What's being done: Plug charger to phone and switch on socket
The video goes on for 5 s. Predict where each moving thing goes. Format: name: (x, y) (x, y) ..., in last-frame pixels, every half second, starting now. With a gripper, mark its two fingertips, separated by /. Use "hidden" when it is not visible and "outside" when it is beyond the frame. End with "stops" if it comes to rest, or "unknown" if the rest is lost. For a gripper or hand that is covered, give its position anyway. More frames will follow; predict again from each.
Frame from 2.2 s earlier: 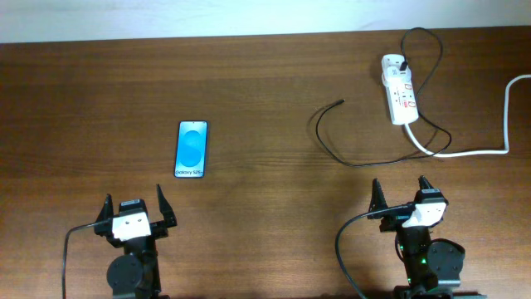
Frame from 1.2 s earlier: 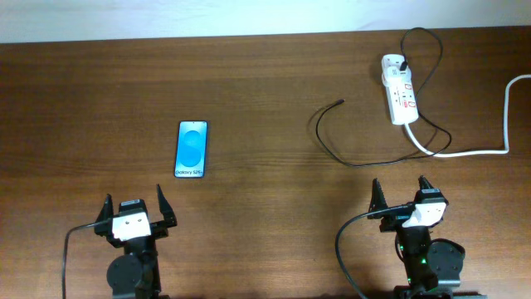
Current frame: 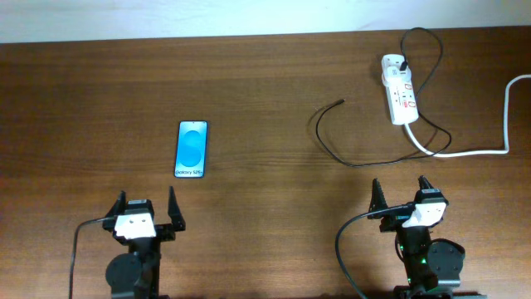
robot's left gripper: (125, 193)/(171, 188) (111, 193)/(163, 190) (120, 169)/(170, 169) (141, 138)/(183, 136) (156, 140)/(193, 137) (170, 137)/(208, 141) (173, 143)/(209, 144) (171, 146)/(206, 148) (174, 146)/(209, 148) stops

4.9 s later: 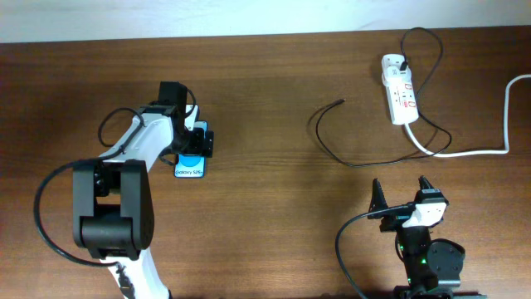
blue-screen smartphone: (191, 149) (190, 149) (189, 149) (189, 149) (189, 149) (190, 149) (192, 150) (186, 145) (181, 145) (180, 162) (191, 169)
robot's left gripper: (175, 149)/(210, 150) (178, 149)/(206, 149) (179, 149)/(206, 149) (176, 149)/(210, 149) (179, 148)/(206, 148) (180, 151)/(207, 151) (181, 149)/(209, 148) (180, 142)/(209, 140) (166, 145)/(199, 143) (164, 166)/(199, 164) (179, 174)/(210, 169)

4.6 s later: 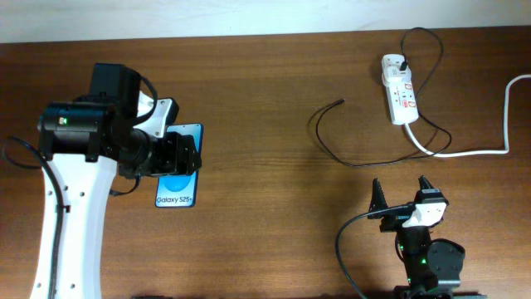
blue-screen smartphone: (179, 165) (194, 170) (209, 176) (216, 178) (218, 179) (223, 180) (228, 180) (230, 177) (230, 171) stops
robot's left gripper: (165, 166)/(199, 163) (185, 180)/(215, 174) (194, 184)/(221, 171) (205, 185)/(232, 170) (204, 187)/(231, 171) (206, 187)/(232, 171) (213, 189)/(239, 171) (222, 184)/(243, 160) (221, 181)/(241, 157) (218, 181)/(239, 157) (216, 175)/(235, 150)
robot's right gripper: (376, 180)/(419, 178) (376, 180)/(419, 178) (376, 180)/(419, 178) (376, 180)/(419, 178) (356, 189)/(396, 176) (331, 219)/(345, 203) (328, 227)/(338, 211) (328, 227)/(336, 214) (330, 223)/(336, 213) (327, 194)/(342, 184) (290, 201)/(311, 180)

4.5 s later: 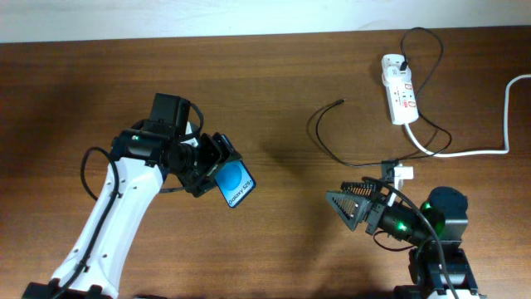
blue-screen smartphone: (229, 171) (228, 168) (226, 164) (226, 162) (226, 160) stops
robot's left gripper: (219, 181)/(240, 157) (216, 175)/(235, 150) (216, 174)/(235, 149) (217, 169)/(236, 144) (217, 169)/(235, 144) (217, 170)/(235, 144) (217, 170)/(235, 144) (217, 170)/(235, 144) (216, 169)/(234, 143) (215, 168)/(233, 142) (213, 173)/(236, 141)
robot's right gripper: (328, 195)/(342, 186) (293, 202)/(313, 182) (258, 175)/(278, 162) (246, 177)/(267, 167) (233, 170)/(252, 163) (223, 165)/(240, 161) (227, 165)/(237, 162) (227, 169)/(233, 168) (230, 168)/(232, 167) (230, 166)/(231, 166) (223, 169)/(223, 169)

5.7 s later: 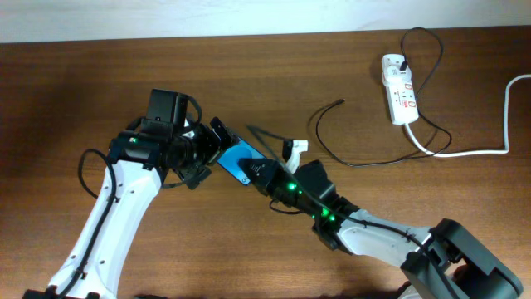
blue-screen smartphone: (235, 155) (233, 163) (232, 163) (233, 154) (233, 149) (234, 147) (234, 146) (235, 144) (235, 141) (237, 137) (238, 132)
robot's left gripper: (211, 170)/(238, 140) (191, 163)/(227, 144) (194, 170)/(225, 143) (201, 171)/(220, 137) (207, 160)/(218, 131) (220, 153)/(229, 131) (224, 147)/(229, 136) (225, 143)/(228, 137) (226, 143)/(227, 136) (228, 136)/(230, 129) (230, 132)/(231, 126)
robot's right gripper: (242, 162)/(242, 163) (248, 167)/(248, 168) (241, 165)/(241, 165) (241, 156)/(241, 157) (240, 155)/(240, 155) (241, 152)/(240, 153) (241, 152)/(241, 152) (242, 150)/(242, 150) (242, 149)/(242, 149) (244, 143)/(244, 145) (246, 140)/(245, 141)

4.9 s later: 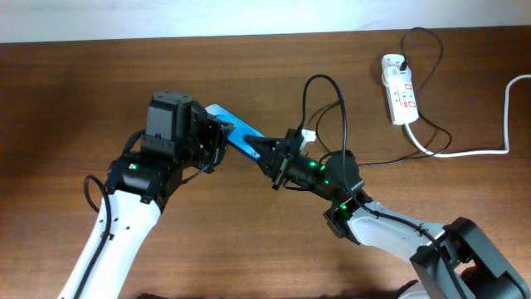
blue-screen smartphone: (237, 133) (240, 130) (242, 128) (245, 130) (248, 135) (250, 142) (248, 150) (247, 152) (247, 150) stops
robot's left gripper: (230, 132)/(231, 126) (232, 125)/(233, 119) (233, 130)/(238, 114) (237, 139)/(244, 109) (237, 137)/(246, 118) (235, 147)/(244, 131) (232, 162)/(239, 144) (237, 162)/(240, 149) (235, 156)/(237, 145) (242, 150)/(243, 146) (242, 149)/(243, 146)
robot's right gripper: (246, 141)/(245, 142) (248, 136)/(247, 136) (248, 135)/(248, 135) (249, 137)/(249, 138) (258, 137)/(258, 138) (255, 149)/(255, 149) (254, 157)/(254, 157) (254, 157)/(254, 157) (254, 155)/(254, 156) (256, 152)/(256, 153) (256, 150)/(255, 155)

